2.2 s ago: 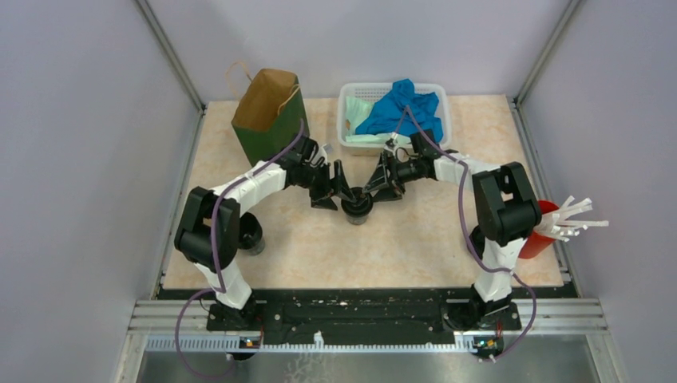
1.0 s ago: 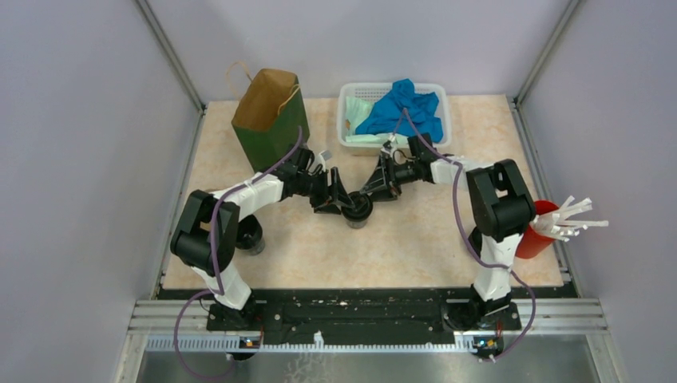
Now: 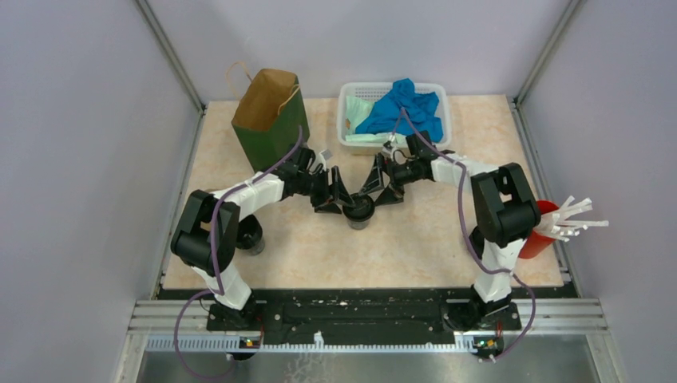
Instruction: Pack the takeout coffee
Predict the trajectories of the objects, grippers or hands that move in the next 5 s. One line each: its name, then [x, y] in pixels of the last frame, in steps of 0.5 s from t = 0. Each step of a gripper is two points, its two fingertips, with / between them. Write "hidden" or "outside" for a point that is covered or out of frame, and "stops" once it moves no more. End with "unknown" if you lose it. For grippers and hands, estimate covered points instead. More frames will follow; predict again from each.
robot's right gripper: [359, 194]/[373, 204] [365, 214]/[373, 220] [362, 201]/[374, 209] [364, 201]/[371, 207] [365, 204]/[379, 213] [365, 198]/[375, 205] [362, 200]/[375, 210] [363, 197]/[372, 203] stops

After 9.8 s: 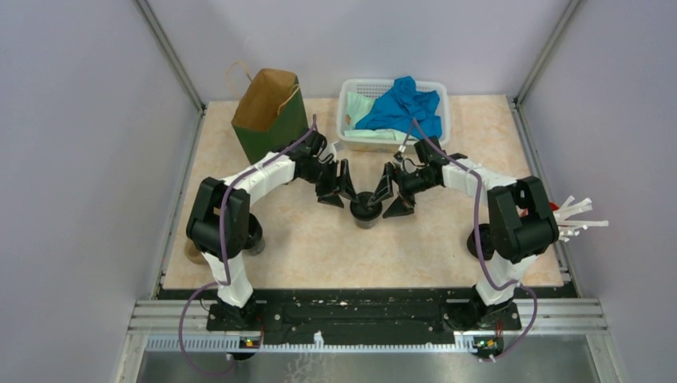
robot's left gripper: [344, 206]/[358, 201] [349, 206]/[359, 202] [351, 208]/[361, 204] [352, 207]/[362, 204] [344, 207]/[361, 203] [353, 211]/[362, 208] [350, 208]/[363, 205] [352, 207]/[363, 204] [352, 209]/[364, 206] [350, 207]/[369, 202] [362, 215]/[377, 210]
robot's right gripper: [369, 204]/[382, 216] [370, 209]/[378, 217] [372, 214]/[376, 223] [375, 208]/[382, 222] [375, 198]/[386, 209] [376, 205]/[380, 211] [372, 195]/[383, 205] [367, 196]/[375, 204] [370, 197]/[382, 205] [375, 187]/[393, 196] [402, 186]/[425, 193]

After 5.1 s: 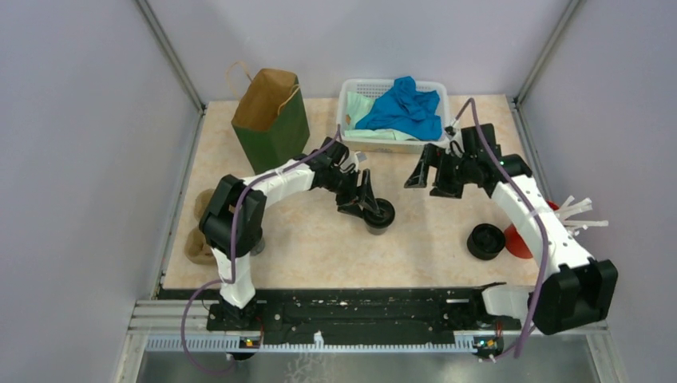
coffee cup with black lid: [379, 216] [414, 236] [435, 247] stops
robot's left gripper: [365, 216]/[379, 212] [400, 235]/[415, 232] [416, 241]/[438, 240] [350, 168]/[379, 174] [246, 150]/[282, 144] [207, 203]/[227, 186] [223, 190]/[233, 181] [211, 191]/[219, 183] [209, 192]/[216, 185] [210, 195]/[215, 190] [210, 197]/[215, 191]
robot's right gripper: [406, 185]/[429, 193] [426, 186]/[453, 193] [437, 195]/[464, 203] [437, 192]/[464, 199] [424, 196]/[449, 201] [420, 171]/[446, 173] [406, 172]/[435, 169] stops

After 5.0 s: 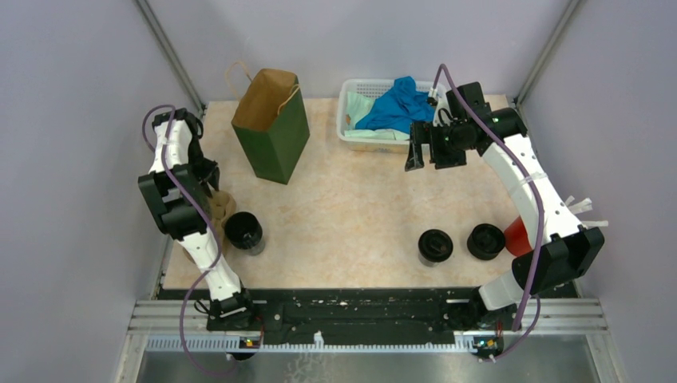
brown pulp cup carrier: [210, 224] [210, 224] [210, 224] [210, 224] [210, 224] [209, 220] [204, 213] [196, 189] [212, 115] [295, 114] [331, 141]
robot's left gripper: [210, 197]/[215, 191] [209, 198]/[218, 189] [211, 197]/[217, 189] [213, 197]/[217, 191] [213, 192]/[214, 190] [211, 189]/[211, 189] [204, 178]/[204, 178] [185, 164]/[185, 164] [204, 104]/[204, 104] [265, 108]/[265, 108] [307, 128]/[307, 128]
robot's right gripper: [407, 168]/[435, 167] [406, 168]/[434, 167] [406, 168]/[434, 167] [406, 168]/[434, 167] [406, 168]/[434, 167] [406, 168]/[433, 167] [404, 168]/[431, 167] [407, 165]/[434, 164] [406, 170]/[433, 168] [393, 173]/[415, 173] [331, 154]/[357, 148]

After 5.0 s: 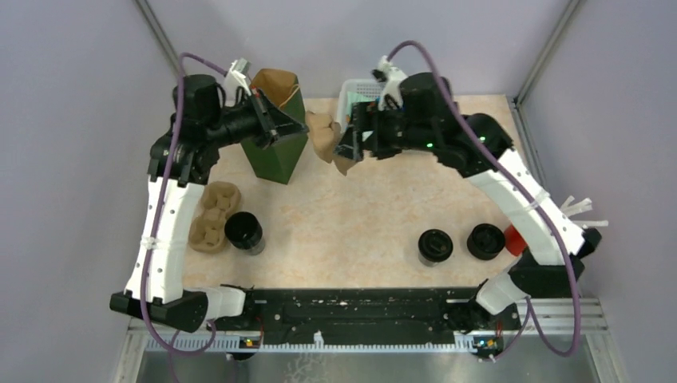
brown pulp cup carrier: [331, 141] hidden hidden hidden hidden [349, 128] [350, 128] [349, 135] [348, 140] [349, 143] [350, 146]
robot's left gripper: [305, 126]/[305, 126] [310, 138]/[310, 138] [311, 141]/[311, 141] [306, 148]/[318, 132] [298, 167]/[312, 148] [312, 157]/[316, 146] [313, 146]/[313, 146] [311, 156]/[311, 156] stops
robot's right gripper: [335, 151]/[361, 146] [324, 177]/[342, 168] [320, 169]/[328, 165] [327, 167]/[328, 167] [396, 133]/[397, 133] [385, 136]/[385, 136] [385, 135]/[393, 142] [402, 133]/[409, 140] [397, 130]/[401, 137] [398, 132]/[400, 139] [399, 136]/[399, 138]

